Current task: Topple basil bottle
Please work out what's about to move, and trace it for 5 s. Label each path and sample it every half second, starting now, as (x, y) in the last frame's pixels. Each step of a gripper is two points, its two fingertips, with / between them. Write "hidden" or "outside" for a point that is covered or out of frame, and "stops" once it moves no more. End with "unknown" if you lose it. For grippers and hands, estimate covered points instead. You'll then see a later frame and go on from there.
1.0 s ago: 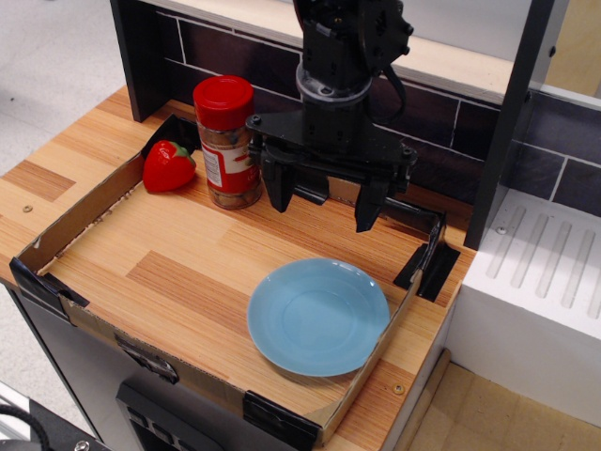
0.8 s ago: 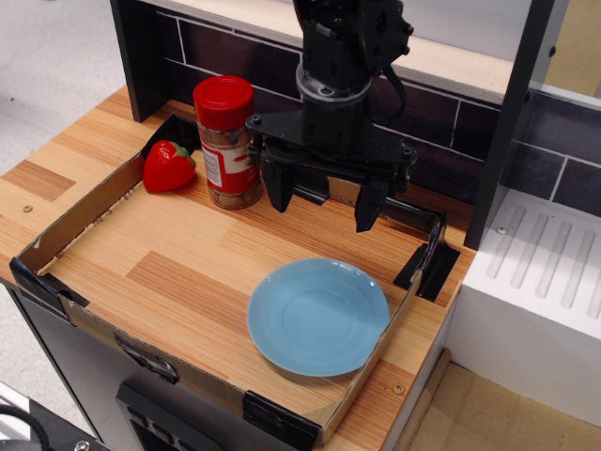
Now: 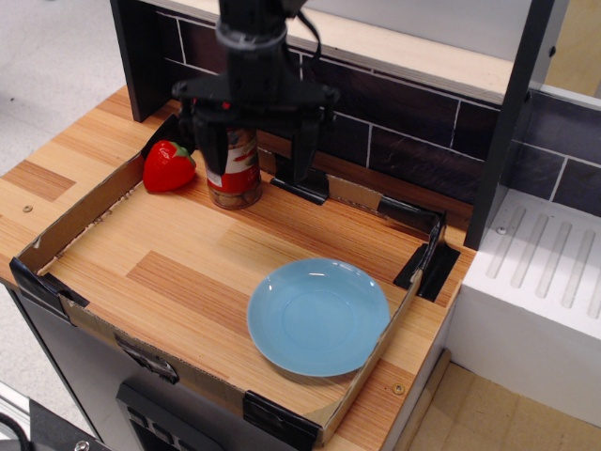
basil bottle with red cap: (229, 144) (229, 143) (229, 143) (229, 141) (229, 139) (229, 138) (230, 135) (245, 155) (246, 173) (261, 171) (270, 171)
black robot gripper: (217, 175)/(299, 182) (194, 156)/(278, 155) (193, 142)/(276, 137) (190, 132)/(271, 126) (188, 123)/(266, 115) (192, 121)/(263, 114) (192, 118)/(263, 112) (200, 136)/(268, 138) (197, 145)/(255, 158) (208, 151)/(264, 163) (216, 156)/(271, 172)

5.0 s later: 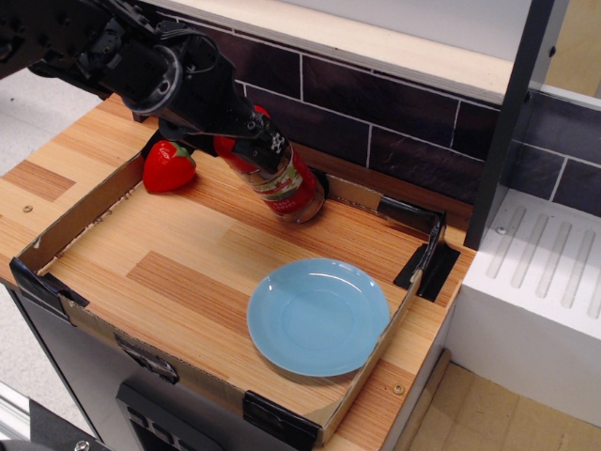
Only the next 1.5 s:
basil bottle with red cap: (270, 171) (235, 182) (199, 194) (199, 202)
black robot gripper: (216, 156)/(271, 172) (173, 190)/(230, 212) (130, 225)/(188, 252) (131, 236)/(194, 259)

